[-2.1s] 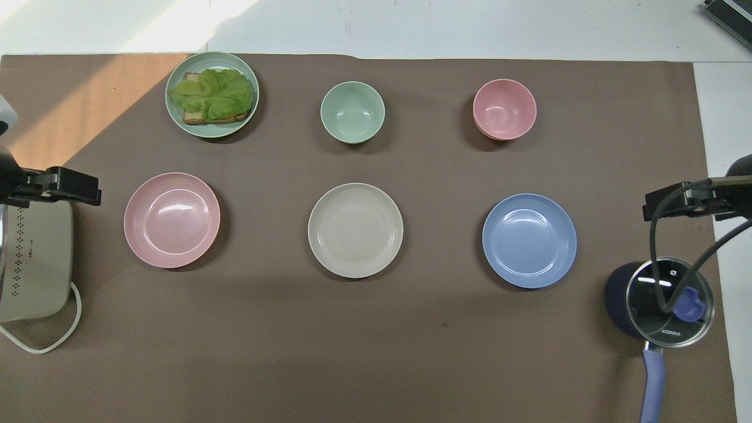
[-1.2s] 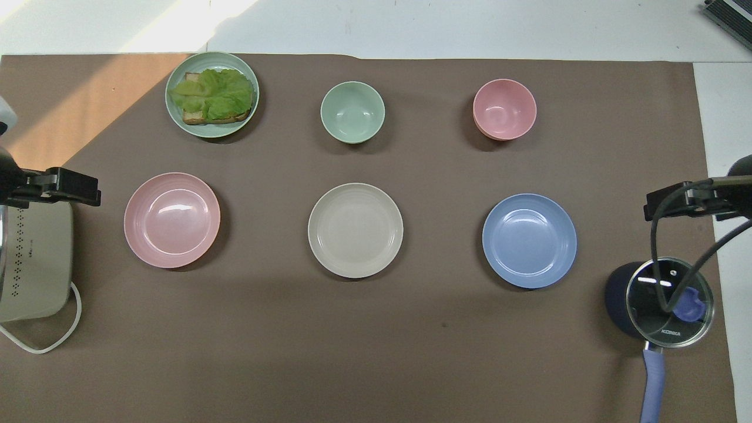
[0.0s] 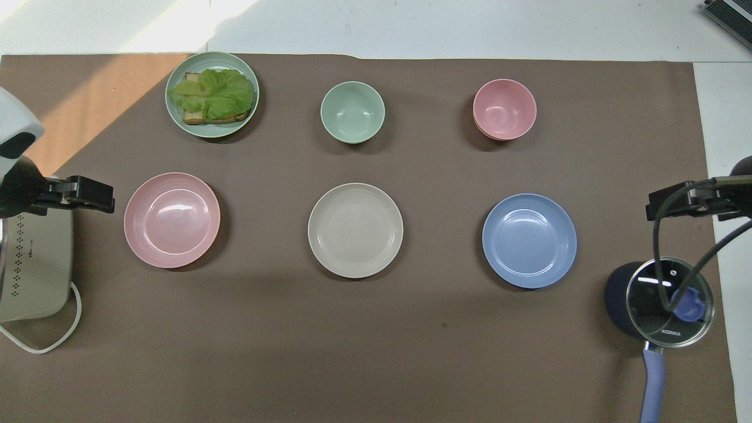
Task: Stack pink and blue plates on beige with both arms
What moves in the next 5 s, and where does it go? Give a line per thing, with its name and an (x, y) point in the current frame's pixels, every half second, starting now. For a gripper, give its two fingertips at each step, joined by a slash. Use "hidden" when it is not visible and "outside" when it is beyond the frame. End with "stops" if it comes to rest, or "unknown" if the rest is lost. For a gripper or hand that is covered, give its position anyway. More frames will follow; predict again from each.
pink plate: (172, 220) (172, 220) (172, 220) (172, 220) (172, 220) (183, 241) (214, 233) (276, 214) (334, 220) (353, 228) (355, 229)
robot's left gripper: (106, 204)/(42, 208) (130, 213)/(79, 219) (140, 226)/(96, 235) (154, 244)/(112, 255) (143, 249)/(124, 255) (135, 256)/(132, 257) (134, 246)/(132, 247) (214, 233)/(212, 234) (303, 238)/(301, 239) (311, 230)/(287, 243) (239, 204)/(197, 220)
robot's right gripper: (719, 213)/(652, 213) (719, 213)/(652, 213) (719, 213)/(652, 213) (720, 213)/(653, 213) (720, 213)/(653, 213) (721, 213)/(654, 212) (721, 213)/(654, 212) (721, 213)/(654, 212) (721, 211)/(654, 211) (721, 203)/(653, 203) (708, 185)/(643, 185)

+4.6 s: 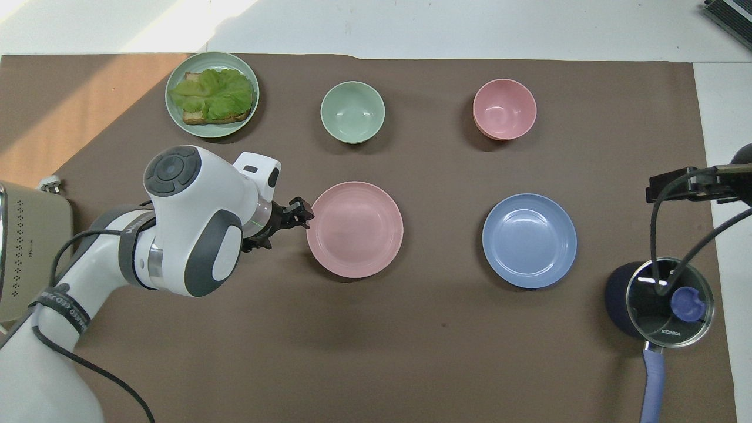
blue plate: (529, 241) (529, 241) (529, 241) (529, 241) (528, 241) (513, 222) (471, 207) (393, 214) (357, 224) stops
robot's left gripper: (303, 223)/(271, 241) (212, 198)/(168, 211) (123, 191)/(69, 195) (99, 179)/(37, 182) (104, 185)/(42, 187) stops
robot's right gripper: (718, 195)/(651, 195) (694, 184)/(632, 183) (642, 191)/(594, 190) (602, 220)/(564, 218) (576, 233)/(557, 232) (565, 226)/(563, 225) (522, 203)/(520, 203) (439, 217)/(437, 217) (404, 228)/(402, 228) (413, 226)/(393, 223) (447, 216)/(407, 208)

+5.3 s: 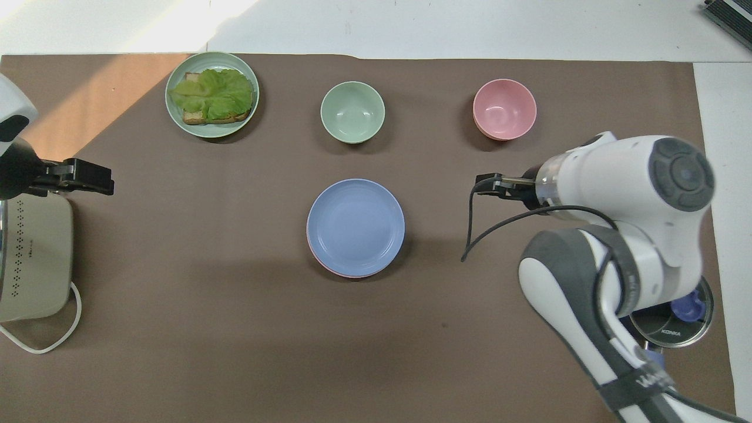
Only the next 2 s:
robot's right gripper: (528, 198)/(482, 189) (630, 182)/(574, 172) (704, 195)/(641, 187) (715, 202)/(651, 195) (719, 201)/(653, 194)

